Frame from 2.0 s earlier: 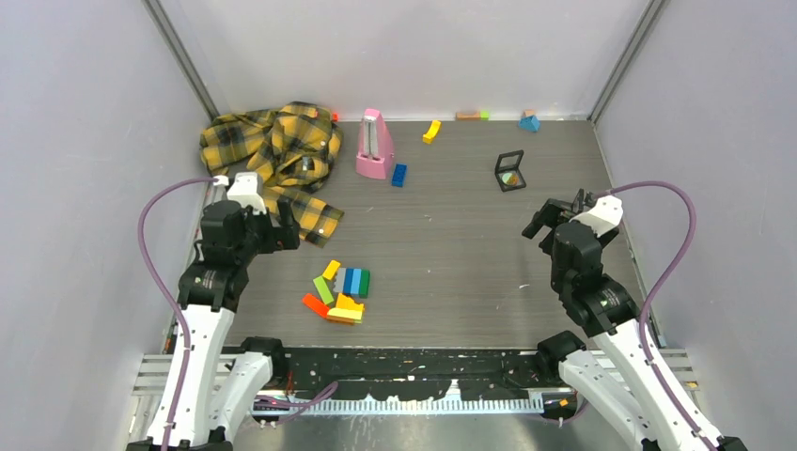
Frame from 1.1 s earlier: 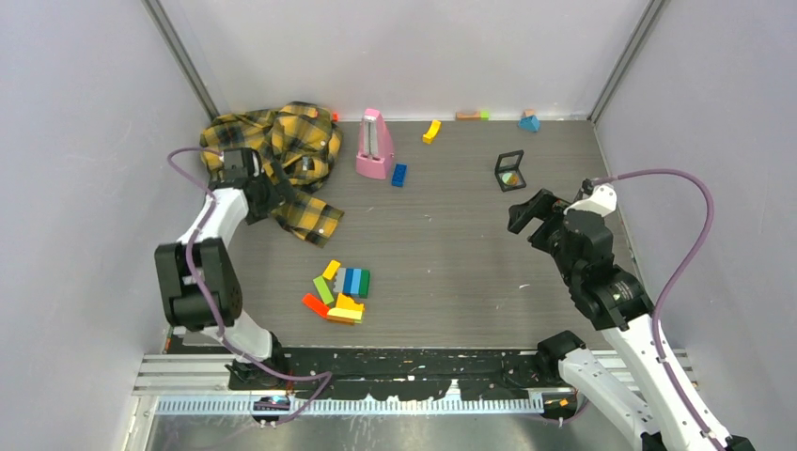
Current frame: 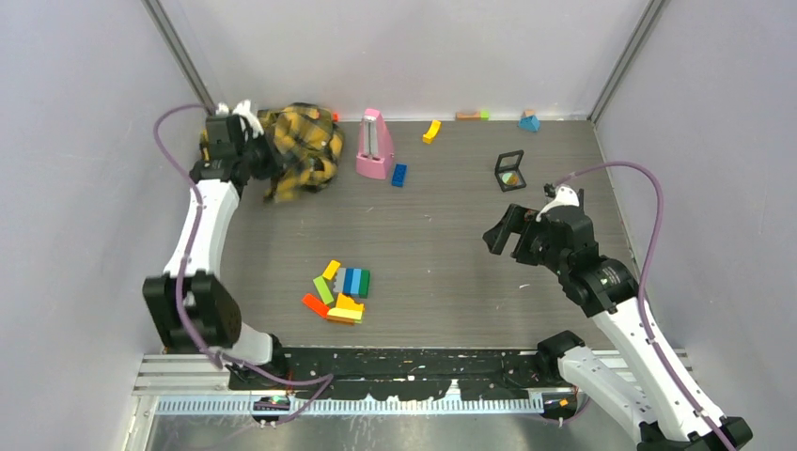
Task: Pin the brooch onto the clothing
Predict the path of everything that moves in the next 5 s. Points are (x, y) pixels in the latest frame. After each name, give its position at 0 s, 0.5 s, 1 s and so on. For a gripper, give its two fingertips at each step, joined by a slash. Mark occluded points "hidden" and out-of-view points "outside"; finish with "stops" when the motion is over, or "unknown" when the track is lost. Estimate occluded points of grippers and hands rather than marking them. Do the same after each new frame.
yellow plaid shirt: (281, 148) (348, 190) (332, 197) (318, 202) (318, 202) (318, 202) (318, 202) (324, 194) (371, 154) (445, 170) (412, 201)
robot's left gripper: (291, 164)/(292, 163) (418, 181)/(419, 181) (401, 219)/(429, 238) (239, 239)/(270, 217) (213, 271)/(234, 240) (221, 270)/(238, 244) (225, 258)/(235, 245) (224, 231)/(225, 230) (162, 109)/(163, 108) (191, 80)/(192, 80) (236, 125)/(236, 125)
robot's right gripper: (486, 236)/(520, 243) (483, 228)/(513, 236) (506, 238)/(538, 254) (476, 265)/(508, 278) (477, 272)/(509, 284) (468, 269)/(499, 280) (466, 268)/(495, 278) (483, 259)/(484, 259) (569, 100)/(570, 100) (765, 39)/(767, 40) (581, 86)/(582, 87)

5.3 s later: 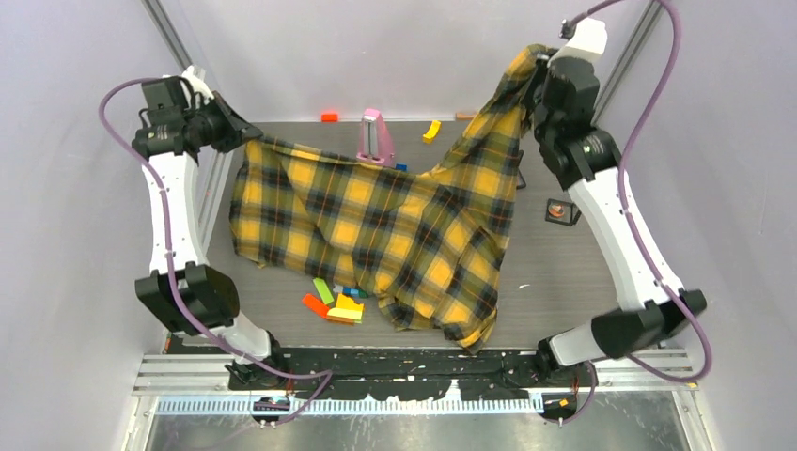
yellow plaid shirt: (394, 219) (397, 172) (391, 188) (383, 225) (378, 239) (374, 249) (374, 249) (374, 249) (388, 241) (368, 195) (418, 206)
robot's left gripper: (259, 131)/(260, 131) (243, 44)/(243, 43) (256, 168)/(256, 168) (243, 232)/(243, 232) (210, 260)/(246, 238) (260, 240)/(292, 225) (268, 260)/(300, 244) (285, 265)/(288, 264) (260, 211)/(261, 211) (194, 115)/(195, 115) (178, 105)/(179, 105)
robot's right gripper: (541, 74)/(542, 74) outside (534, 157)/(535, 157) (505, 267)/(505, 268) (491, 295)/(518, 318) (477, 224)/(503, 244) (451, 229)/(476, 244) (452, 237)/(457, 240) (475, 201)/(476, 202) (536, 128)/(537, 129) (662, 140)/(662, 139)

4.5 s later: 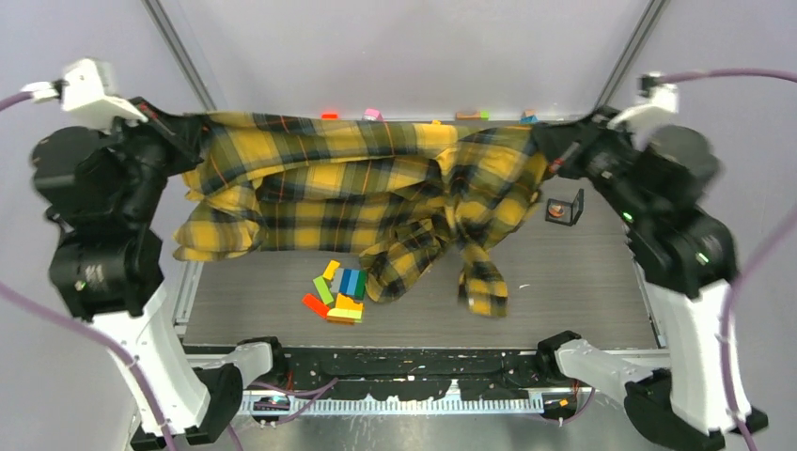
yellow plaid shirt: (367, 193) (419, 207) (413, 177) (407, 147) (401, 134) (399, 206) (398, 259) (398, 259) (393, 258) (384, 257) (384, 257)
robot's left gripper: (193, 114)/(194, 114) (179, 105)/(180, 105) (250, 98)/(250, 97) (242, 30)/(243, 30) (247, 126)/(248, 126) (237, 256)/(276, 240) (270, 226)/(302, 213) (292, 227)/(317, 208) (278, 240)/(299, 215) (262, 225)/(282, 200) (292, 193)/(322, 178)
robot's right gripper: (538, 128)/(539, 128) (661, 140)/(662, 139) (547, 101)/(548, 101) (533, 10)/(533, 11) (524, 106)/(524, 107) (489, 254)/(513, 276) (483, 230)/(510, 248) (464, 251)/(492, 265) (437, 253)/(464, 266) (455, 219)/(487, 234) (479, 193)/(500, 202)

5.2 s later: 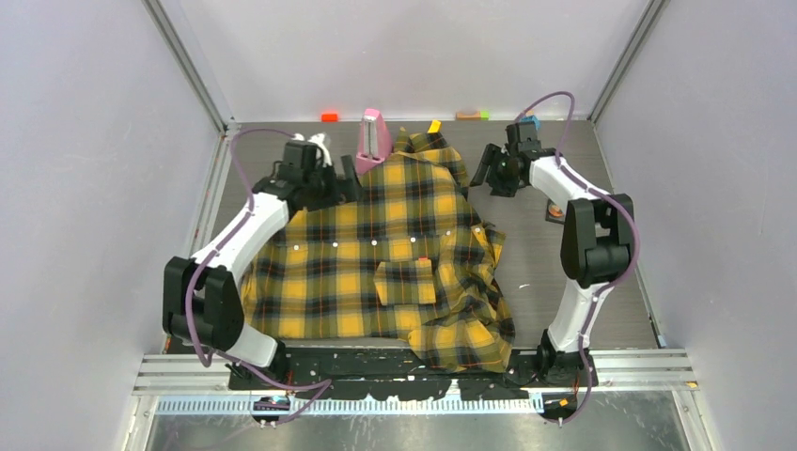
robot's left gripper: (333, 202)/(364, 194) (379, 229)/(409, 228) (372, 243)/(403, 242) (362, 246)/(393, 247) (369, 231)/(402, 236) (394, 240)/(425, 244) (377, 256)/(409, 260) (373, 260)/(406, 264) stops
robot's right gripper: (472, 186)/(491, 194) (461, 190)/(479, 194) (468, 192)/(469, 193) (483, 162)/(483, 162) (473, 174)/(501, 173) (472, 218)/(500, 225) (462, 223)/(465, 224) (420, 232)/(446, 230) (472, 224)/(500, 233) (457, 233)/(475, 242) (465, 240)/(465, 240)

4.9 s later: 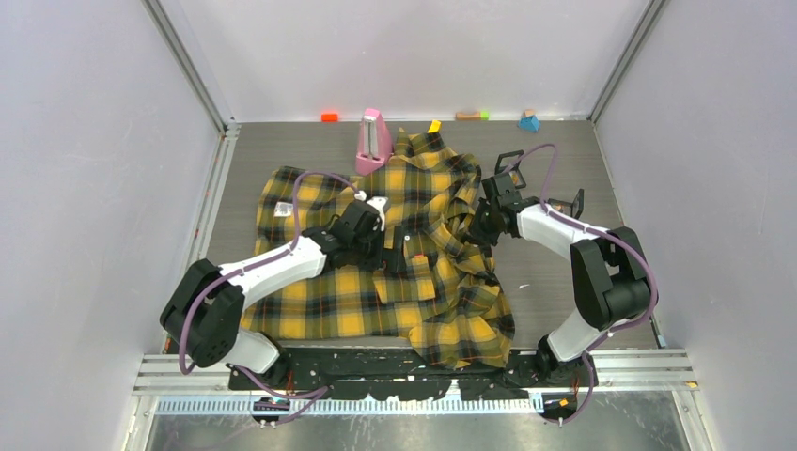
yellow plaid shirt: (385, 254) (385, 254) (395, 254) (401, 257) stops
round brooch: (509, 178) hidden hidden hidden hidden (509, 178) (509, 178) (509, 178) (509, 178) (508, 174) (453, 189)
robot's left gripper: (372, 260)/(404, 264) (365, 272)/(397, 277) (362, 274)/(394, 278) (362, 263)/(394, 270) (317, 211)/(353, 216) (293, 217)/(330, 223) (289, 221)/(325, 225) (288, 220)/(324, 224) (288, 221)/(324, 225) (302, 219)/(336, 221) (342, 226)/(368, 219)
robot's right gripper: (464, 240)/(465, 241) (488, 220)/(489, 220) (524, 230)/(524, 230) (523, 230)/(546, 234) (507, 190)/(534, 195) (510, 176)/(529, 180) (503, 179)/(522, 183) (501, 176)/(519, 181) (503, 176)/(517, 180) (504, 169)/(519, 173) (444, 191)/(460, 196)

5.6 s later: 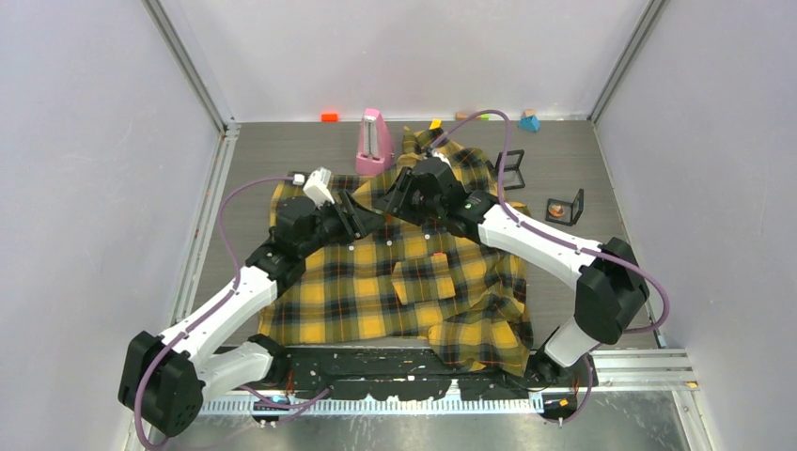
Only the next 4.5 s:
round brooch: (380, 211) (377, 212) (376, 209) hidden hidden hidden hidden (414, 217) (403, 225) (398, 237)
robot's left gripper: (371, 221)/(383, 217) (376, 220)/(379, 219) (374, 218)/(375, 218) (376, 237)/(377, 238) (374, 237)/(375, 238) (374, 241)/(375, 241) (364, 233)/(392, 258) (368, 238)/(392, 244) (387, 227)/(394, 226) (388, 239)/(393, 242)
robot's right gripper: (379, 205)/(393, 211) (376, 207)/(390, 213) (381, 204)/(401, 213) (398, 210)/(414, 222) (387, 221)/(398, 233) (381, 231)/(384, 235) (391, 227)/(392, 228) (421, 210)/(421, 211) (411, 217)/(411, 217) (400, 239)/(400, 239)

